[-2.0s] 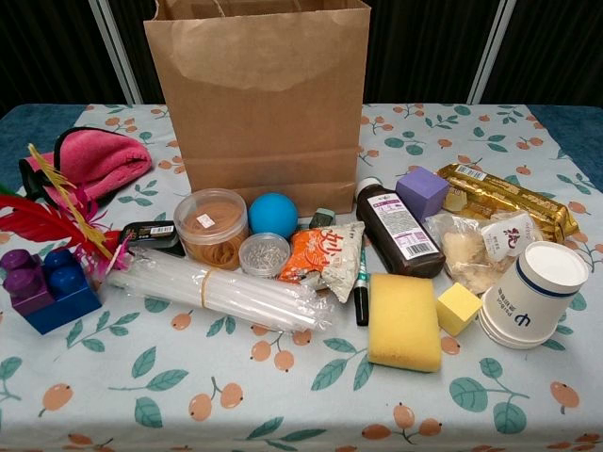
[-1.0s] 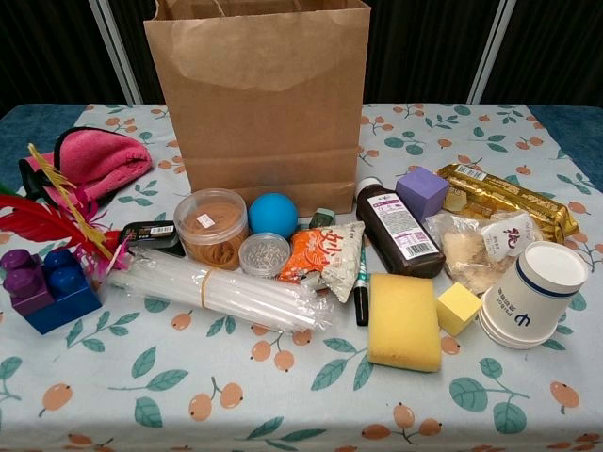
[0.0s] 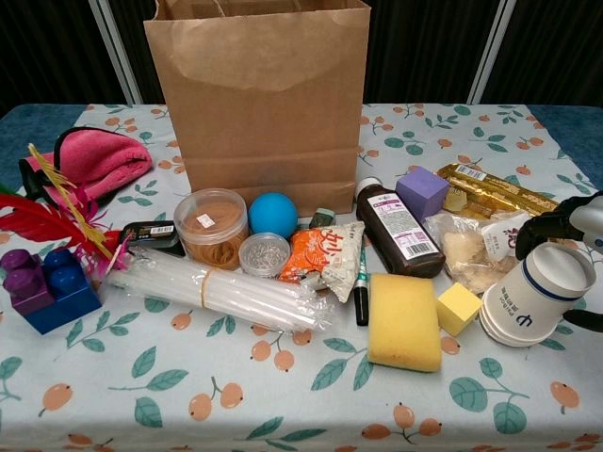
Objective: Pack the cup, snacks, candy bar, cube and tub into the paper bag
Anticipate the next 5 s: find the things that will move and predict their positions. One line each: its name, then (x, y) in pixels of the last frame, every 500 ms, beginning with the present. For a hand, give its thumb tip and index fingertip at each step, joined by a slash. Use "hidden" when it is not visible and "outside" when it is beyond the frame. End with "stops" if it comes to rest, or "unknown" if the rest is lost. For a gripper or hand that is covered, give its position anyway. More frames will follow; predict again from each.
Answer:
white paper cup stack: (535, 295) (556, 143) hidden hidden (269, 2) hidden hidden hidden hidden hidden hidden
clear snack packet: (489, 250) (489, 250) (489, 250) (489, 250) (489, 250) (489, 250) (489, 250) (489, 250) (491, 247) (499, 232) (508, 108)
five-fingered robot hand: (565, 315)/(520, 254) outside outside outside outside outside outside (571, 262)/(514, 178) (539, 266)/(486, 192) (528, 249)/(500, 193) (534, 111)/(519, 77)

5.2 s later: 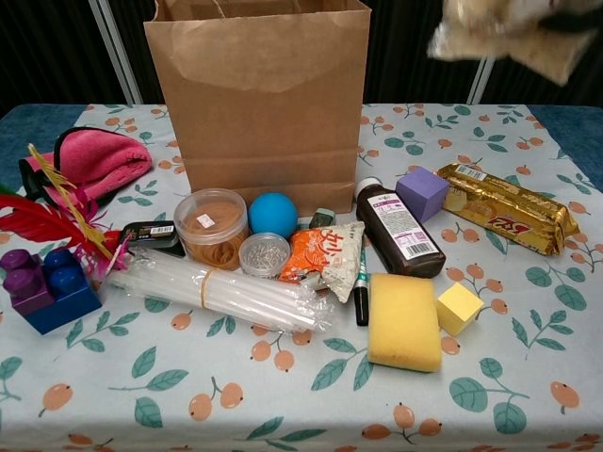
gold-wrapped candy bar: (507, 208) (507, 208) (507, 208) (507, 208) (507, 208) (507, 208) (507, 208) (505, 207) (506, 184) (511, 153) hidden
five-fingered robot hand: (541, 24)/(528, 0) outside outside outside outside outside (536, 205)/(562, 153) (514, 218)/(537, 164) (509, 202)/(523, 149) (517, 169)/(529, 127) outside

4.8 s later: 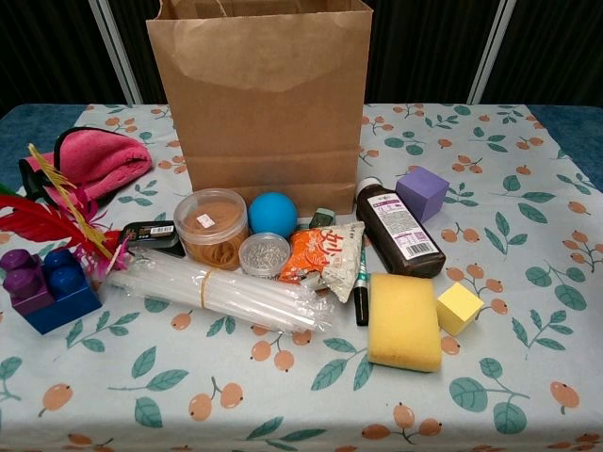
gold-wrapped candy bar: hidden hidden (236, 0) (243, 4) (294, 13) hidden hidden hidden hidden hidden hidden
five-fingered robot hand: outside outside outside outside outside outside (562, 126)/(551, 38) (488, 186)/(447, 108) (435, 211)/(389, 140) (425, 208)/(386, 153) (437, 213)/(392, 156)

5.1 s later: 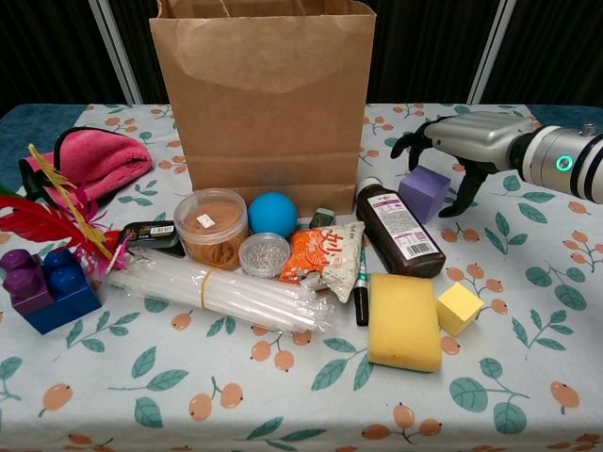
purple cube: (424, 193) (423, 189) (427, 121) (435, 27) hidden (288, 2) hidden hidden hidden hidden hidden
five-fingered robot hand: (440, 215)/(393, 156) (431, 204)/(396, 157) (431, 135)/(410, 97) (441, 43)/(422, 0) outside outside outside (582, 242)/(495, 115) (464, 286)/(375, 169) (333, 272)/(234, 193) (247, 248)/(124, 193)

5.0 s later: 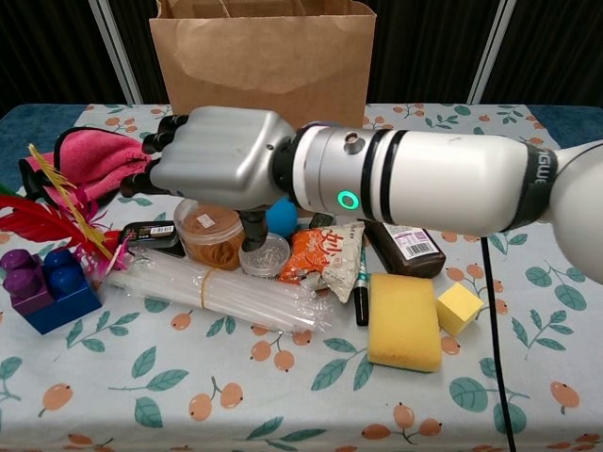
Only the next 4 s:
clear tub of rubber bands: (213, 230) (213, 230) (210, 230) (188, 215) (144, 176) hidden hidden hidden hidden
five-fingered robot hand: (247, 248)/(124, 193) (244, 251)/(132, 204) (240, 251)/(145, 211) (216, 237)/(135, 201) (179, 202)/(94, 163) outside outside outside outside

